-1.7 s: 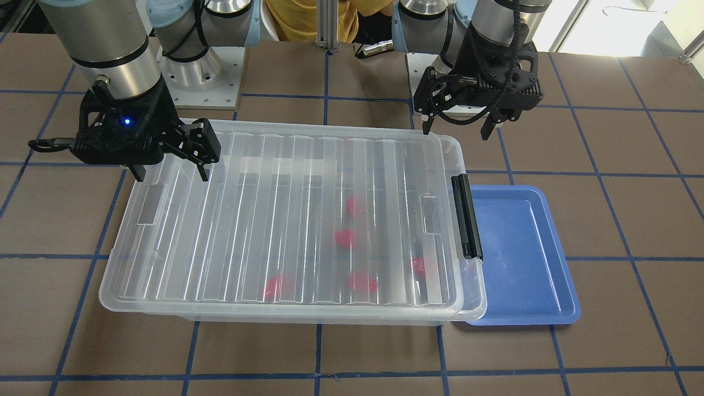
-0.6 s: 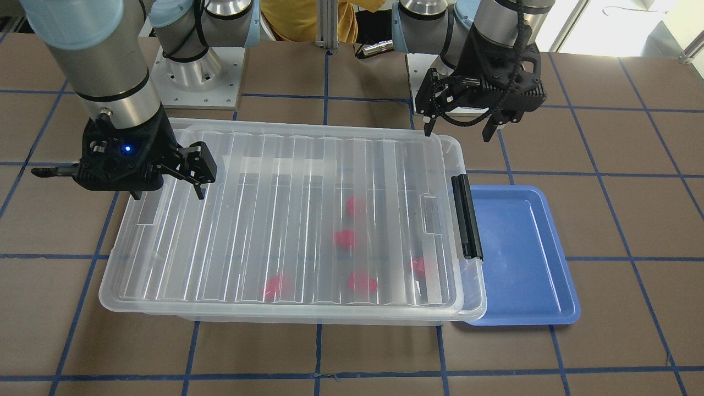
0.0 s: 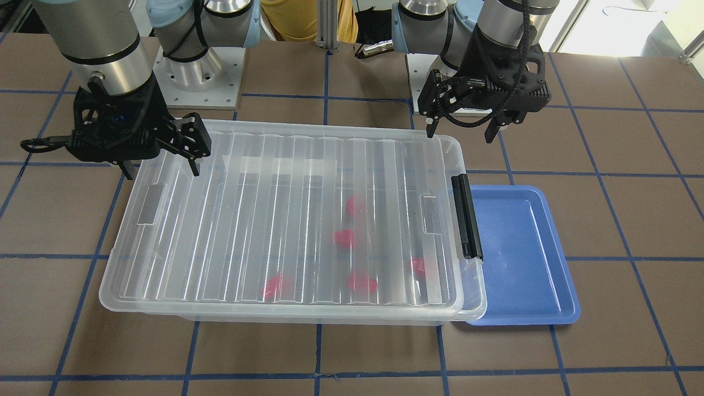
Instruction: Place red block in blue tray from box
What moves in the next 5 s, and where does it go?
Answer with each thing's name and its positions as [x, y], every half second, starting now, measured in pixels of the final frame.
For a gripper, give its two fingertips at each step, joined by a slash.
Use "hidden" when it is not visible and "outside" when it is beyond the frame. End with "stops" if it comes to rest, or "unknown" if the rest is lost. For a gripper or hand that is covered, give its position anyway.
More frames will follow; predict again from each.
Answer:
clear plastic lid: [290, 211] [290, 211] [290, 211] [290, 211] [290, 211] [290, 211] [290, 211] [279, 211] [265, 210] [252, 210] [247, 210]
robot's left gripper: [484, 139]/[431, 134] [484, 138]/[431, 133] [486, 136]/[432, 131] [486, 136]/[433, 131] [486, 135]/[433, 131] [487, 139]/[433, 135] [482, 142]/[429, 137] [479, 143]/[426, 138] [477, 144]/[424, 137] [467, 153]/[417, 135] [448, 170]/[412, 138]
robot's right gripper: [195, 172]/[135, 175] [182, 157]/[122, 158] [178, 155]/[117, 157] [159, 166]/[99, 169] [131, 192]/[77, 195] [143, 206]/[96, 207] [144, 209]/[98, 209] [136, 209]/[89, 209] [115, 211]/[68, 211] [103, 213]/[54, 214] [94, 215]/[44, 216]

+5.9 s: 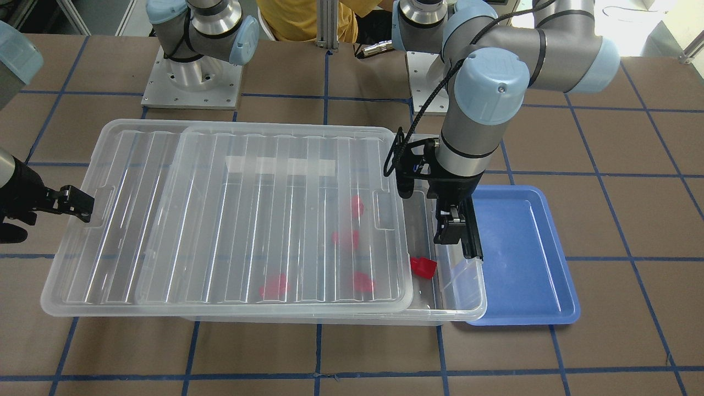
clear plastic lid: [240, 210] [236, 211] [232, 211] [228, 211] [225, 211] [219, 211] [208, 211] [203, 211] stops
robot's left gripper: [439, 238]/[432, 197] [441, 252]/[434, 211] [437, 261]/[431, 220] [434, 274]/[429, 234] [439, 280]/[434, 241] [434, 283]/[429, 244] [430, 286]/[428, 246] [425, 287]/[423, 248] [422, 283]/[421, 247] [421, 280]/[420, 254] [422, 275]/[421, 263]
robot's right gripper: [87, 218]/[36, 219] [77, 221]/[24, 224] [75, 223]/[21, 227] [69, 222]/[14, 226] [80, 222]/[27, 227] [65, 220]/[12, 225] [53, 219]/outside stops

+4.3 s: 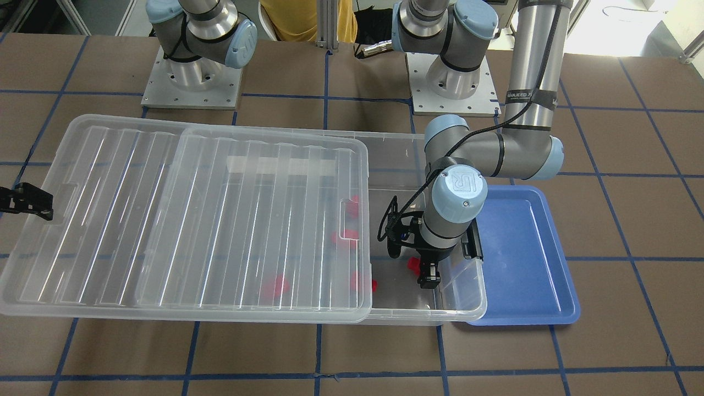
red block: [420, 267] [420, 266] [420, 264] [428, 246] [439, 222] [456, 206] [492, 215] [527, 225] [530, 237] [518, 249] [508, 259]
robot's left gripper: [422, 282]/[420, 250] [421, 274]/[420, 263] [423, 274]/[422, 263] [429, 257]/[428, 245] [442, 235]/[438, 223] [460, 209]/[449, 199] [502, 202]/[487, 196] [543, 220]/[529, 217] [526, 251]/[514, 249] [515, 256]/[503, 255] [535, 257]/[501, 253]
robot's right gripper: [48, 215]/outside [50, 215]/outside [51, 215]/outside [53, 211]/outside [61, 203]/[3, 211] [67, 203]/[10, 211] [82, 196]/[26, 203] [153, 180]/[96, 186] [187, 153]/[130, 158] [208, 145]/[152, 152] [195, 150]/[138, 155]

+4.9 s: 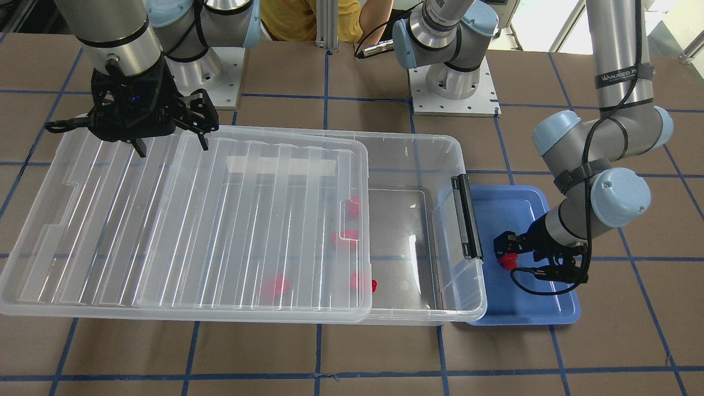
clear plastic lid: [198, 211] [198, 211] [200, 212] [201, 212] [203, 212] [229, 220] [260, 228] [281, 228] [291, 227] [301, 227] [304, 227]
robot's left gripper: [529, 257]/[499, 254] [554, 226]/[511, 223] [527, 168]/[477, 165] [488, 137]/[436, 135] [482, 130]/[429, 129] stops
robot's right gripper: [202, 147]/[146, 153] [121, 166]/[63, 170] [40, 166]/outside [29, 173]/outside [47, 183]/outside [80, 191]/[34, 194] [114, 190]/[69, 195] [132, 191]/[88, 197] [151, 189]/[106, 196] [140, 194]/[93, 202] [104, 185]/[46, 193]

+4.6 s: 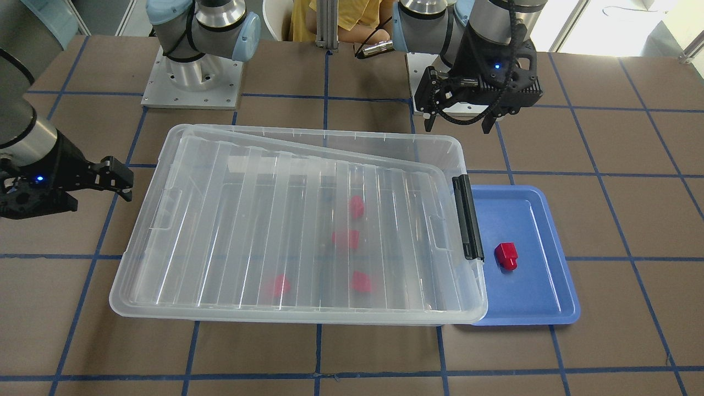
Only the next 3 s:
robot's right gripper: [128, 196]/[78, 205] [114, 174]/[55, 183] [182, 137]/[126, 146] [185, 136]/[128, 142] [180, 146]/[122, 150] [184, 148]/[127, 153] [185, 152]/[128, 157]

